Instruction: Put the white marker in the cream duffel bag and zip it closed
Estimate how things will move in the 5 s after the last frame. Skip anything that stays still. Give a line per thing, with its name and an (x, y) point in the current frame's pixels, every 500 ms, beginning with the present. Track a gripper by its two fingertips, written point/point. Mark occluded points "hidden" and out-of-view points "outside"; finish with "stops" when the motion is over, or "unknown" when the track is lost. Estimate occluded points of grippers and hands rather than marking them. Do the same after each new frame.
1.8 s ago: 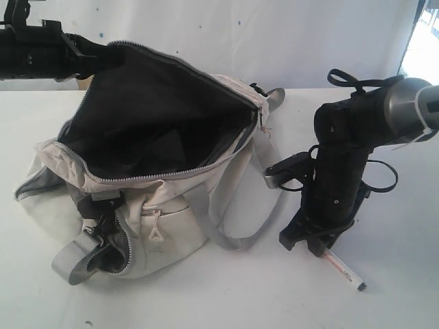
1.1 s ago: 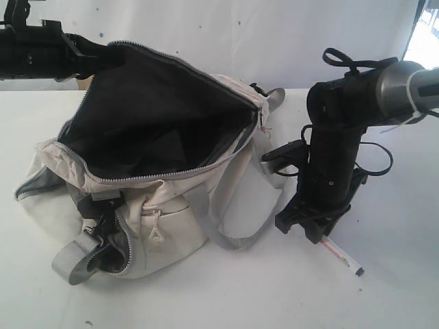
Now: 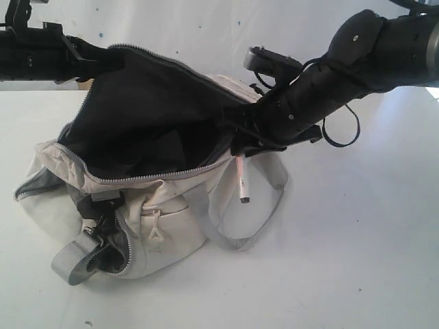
cream duffel bag: (150, 165) (150, 165) (150, 165) (150, 166) (150, 167) (150, 168) (151, 173) stops
robot's left gripper: (127, 60)/(128, 60) (127, 60)/(128, 60) (127, 60)/(128, 60) (127, 62)/(128, 62) (127, 69)/(127, 69) (132, 71)/(132, 71) (136, 94)/(141, 107) (127, 108)/(144, 118) (45, 127)/(92, 123) (38, 163)/(89, 144) (53, 167)/(101, 143)
robot's right gripper: (231, 153)/(240, 154) (191, 123)/(197, 132) (187, 124)/(195, 136) (172, 119)/(191, 147) (223, 160)/(235, 169) (302, 192)/(304, 193) (313, 193)/(315, 193) (313, 193)/(315, 193) (312, 187)/(315, 187) (299, 126)/(324, 130) (262, 99)/(285, 103)

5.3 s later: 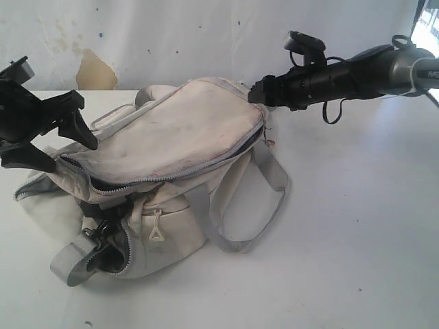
cream duffel bag: (152, 175) (153, 175) (156, 175) (172, 172) (191, 177) (193, 184) (193, 186) (189, 184) (187, 184) stops
robot's left gripper: (55, 169)/(103, 144) (57, 171)/(105, 145) (86, 166)/(89, 165) (89, 116)/(91, 115) (108, 99)/(110, 98) (108, 102)/(115, 100) (94, 71)/(117, 65) (157, 104)/(177, 99) (229, 145)/(254, 143) (275, 172)/(306, 177) (279, 176)/(308, 182)
robot's right gripper: (247, 98)/(270, 101) (245, 106)/(269, 104) (255, 117)/(257, 117) (282, 127)/(284, 127) (311, 140)/(313, 141) (318, 156)/(320, 156) (305, 143)/(307, 143) (280, 111)/(282, 112) (288, 123)/(290, 125) (293, 131)/(295, 132) (294, 130)/(296, 132)

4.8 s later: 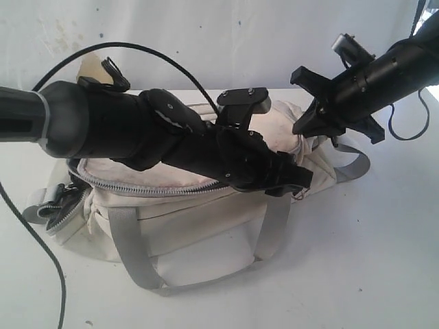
robot's left gripper: (278, 179)/(310, 185) (283, 181)/(308, 184) (283, 174)/(313, 177) (286, 180)/(316, 183) (280, 167)/(310, 170) (275, 161)/(302, 163) (290, 165)/(291, 165) (296, 176)/(297, 176) (292, 183)/(292, 183) (263, 189)/(263, 189) (215, 196)/(216, 197)
robot's right gripper: (294, 130)/(296, 132) (294, 129)/(296, 130) (293, 128)/(295, 129) (293, 128)/(294, 130) (290, 127)/(292, 128) (287, 125)/(288, 127) (286, 125)/(288, 126) (297, 134)/(299, 135) (299, 137)/(301, 138) (299, 138)/(301, 139) (304, 138)/(306, 138)

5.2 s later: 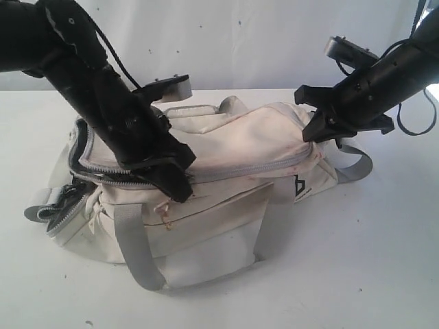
cream duffel bag: (187, 186) (189, 185) (188, 180) (178, 177) (179, 178) (182, 178) (184, 179) (184, 179) (186, 182) (189, 186) (192, 188)
robot's left gripper: (187, 201)/(187, 201) (121, 195)/(121, 196) (52, 168)/(53, 168) (68, 143)/(68, 143) (70, 146)/(71, 146) (85, 149)/(85, 149) (88, 150)/(88, 150) (89, 149)/(90, 149) (86, 148)/(86, 148) (69, 140)/(69, 139) (69, 150)/(70, 150)
robot's right gripper: (305, 138)/(307, 138) (311, 138)/(313, 139) (313, 141)/(315, 142) (312, 123)/(322, 124) (205, 131)/(222, 122) (149, 182)/(162, 162) (126, 187)/(138, 162) (108, 180)/(123, 155) (129, 192)/(130, 190) (136, 195)/(137, 193) (143, 194)/(143, 191)

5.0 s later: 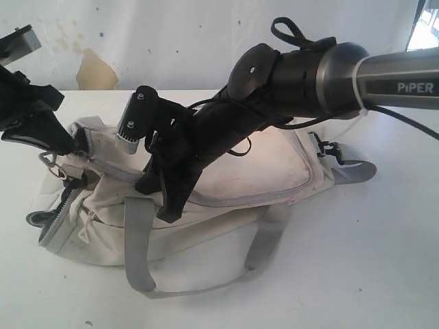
cream duffel bag: (192, 188) (200, 193) (203, 191) (203, 188) (203, 188) (203, 188) (203, 188) (202, 186) (200, 183) (202, 182) (204, 184)
robot's left gripper: (69, 150)/(70, 150) (39, 119)/(39, 119) (51, 129)/(52, 129) (73, 180)/(88, 180) (102, 195)/(117, 197) (119, 195)/(136, 197) (134, 203)/(139, 202) (107, 199)/(108, 199) (85, 174)/(86, 175) (78, 158)/(79, 159) (109, 166)/(110, 166)
robot's right gripper: (143, 194)/(143, 191) (161, 205)/(161, 202) (177, 199)/(177, 197) (174, 186)/(175, 184) (174, 185)/(175, 183) (174, 185)/(175, 182) (175, 184)/(176, 182) (174, 184)/(175, 182) (172, 178)/(173, 176) (174, 178)/(175, 176) (188, 188)/(188, 186)

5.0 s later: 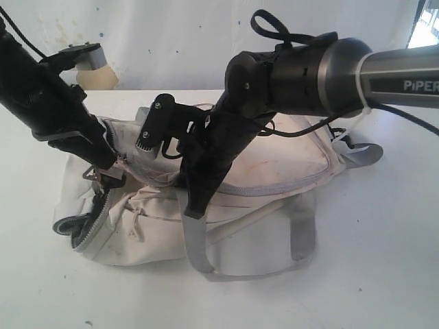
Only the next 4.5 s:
cream duffel bag: (204, 184) (204, 184) (203, 181) (202, 179) (207, 185) (215, 188) stops
robot's left gripper: (109, 166)/(110, 166) (97, 160)/(98, 160) (82, 154)/(83, 154) (88, 137)/(89, 137) (52, 113)/(52, 113) (94, 162)/(96, 162) (82, 138)/(112, 139) (89, 124)/(124, 129) (113, 131)/(137, 148) (119, 145)/(138, 160)
robot's right gripper: (188, 188)/(188, 186) (187, 186)/(187, 184) (183, 182)/(184, 180) (186, 185)/(187, 183) (220, 214)/(220, 212) (212, 204)/(213, 202) stops

